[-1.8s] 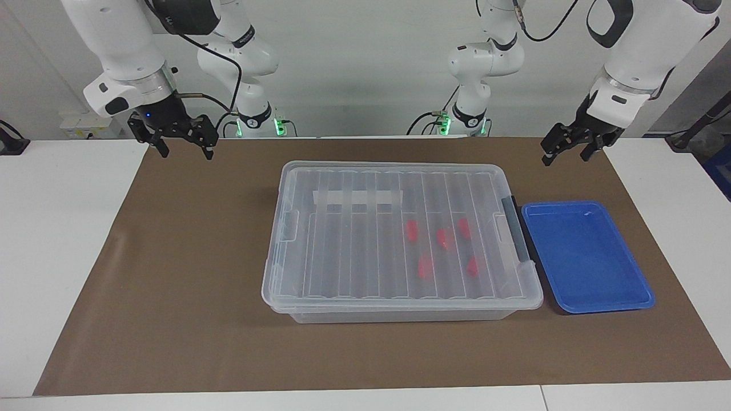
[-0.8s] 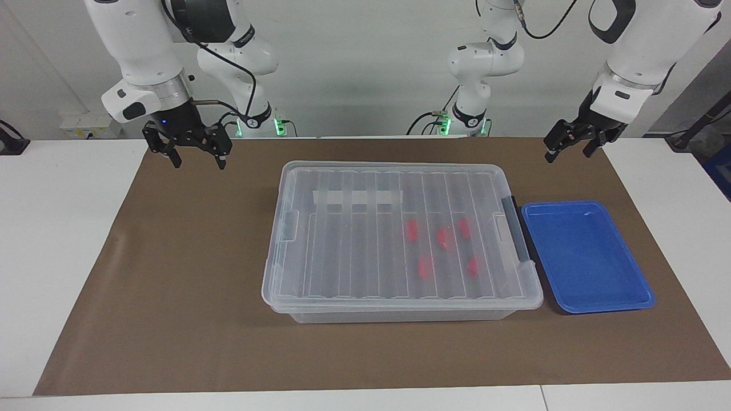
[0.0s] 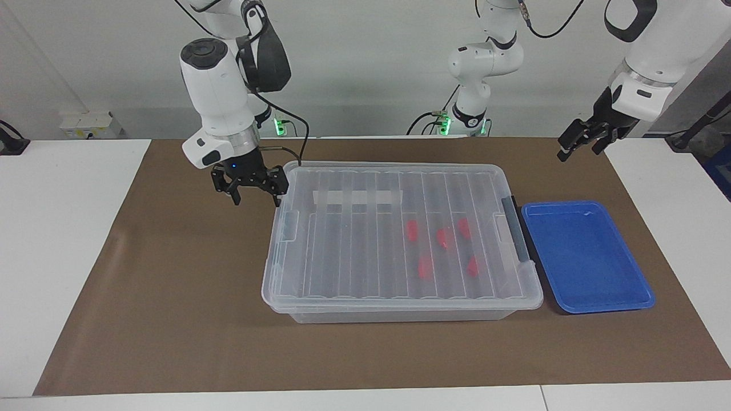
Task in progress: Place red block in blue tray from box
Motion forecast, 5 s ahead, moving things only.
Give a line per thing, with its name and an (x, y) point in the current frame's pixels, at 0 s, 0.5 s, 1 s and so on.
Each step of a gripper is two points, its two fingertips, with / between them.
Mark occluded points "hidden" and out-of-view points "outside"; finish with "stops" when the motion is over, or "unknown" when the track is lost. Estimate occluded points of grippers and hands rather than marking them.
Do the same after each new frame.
clear plastic box lid: (399, 236) (399, 236) (399, 236) (390, 236) (358, 237) (334, 237) (314, 236) (299, 235) stops
robot's left gripper: (563, 158)/(596, 151) (561, 159)/(592, 151) (556, 160)/(587, 152) (558, 158)/(588, 150) (557, 158)/(588, 150) (557, 163)/(588, 155) (502, 181)/(534, 172) (454, 221)/(483, 209) (449, 235)/(477, 224) (441, 240)/(467, 230) (426, 240)/(452, 231)
robot's right gripper: (241, 205)/(278, 207) (254, 220)/(290, 221) (247, 222)/(282, 223) (225, 227)/(261, 226) (195, 232)/(232, 228) (172, 234)/(210, 226) (151, 234)/(189, 224) (150, 233)/(188, 222) (149, 206)/(188, 199) (178, 184)/(218, 183) (176, 159)/(218, 158)

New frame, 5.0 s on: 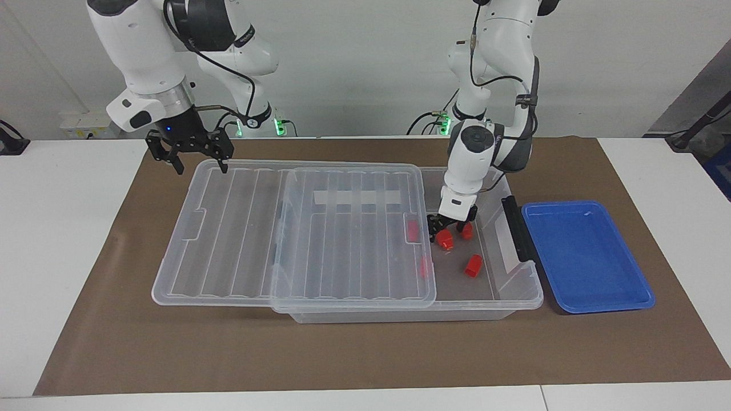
red block: (444, 239) (444, 239) (444, 240) (447, 239) (459, 231) (518, 207) (602, 215) (600, 235) (588, 252) (583, 254) (581, 255)
robot's left gripper: (426, 240)/(452, 231) (426, 241)/(450, 233) (432, 241)/(443, 237) (437, 238)/(447, 235) (461, 223)/(472, 218) (523, 197)/(535, 194) (596, 205)/(609, 203) (587, 235)/(599, 234) (578, 248)/(589, 246) (572, 250)/(583, 248) (566, 250)/(588, 247)
robot's right gripper: (175, 159)/(218, 158) (177, 164)/(219, 164) (175, 164)/(216, 165) (175, 164)/(216, 165) (175, 164)/(216, 165) (175, 164)/(216, 165) (175, 164)/(217, 165) (175, 164)/(217, 165) (164, 166)/(203, 168) (133, 192)/(169, 194) (131, 215)/(160, 218)

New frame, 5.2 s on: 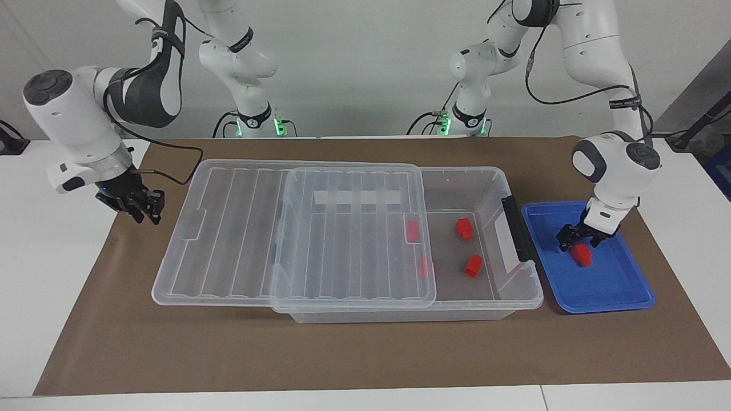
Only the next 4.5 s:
clear plastic box lid: (299, 235) (304, 235) (321, 236) (364, 236) (395, 237) (404, 237) stops
robot's left gripper: (565, 250)/(594, 245) (582, 238)/(614, 235) (589, 188)/(627, 187) (557, 155)/(598, 157) (547, 151)/(588, 155) (541, 140)/(583, 144) stops
robot's right gripper: (140, 219)/(158, 221) (161, 225)/(161, 225) (194, 229)/(194, 229) (241, 225)/(242, 225) (272, 219)/(273, 219) (272, 218)/(273, 218) (222, 208)/(237, 208) (178, 175)/(215, 177) (164, 158)/(204, 161) (161, 151)/(202, 155)

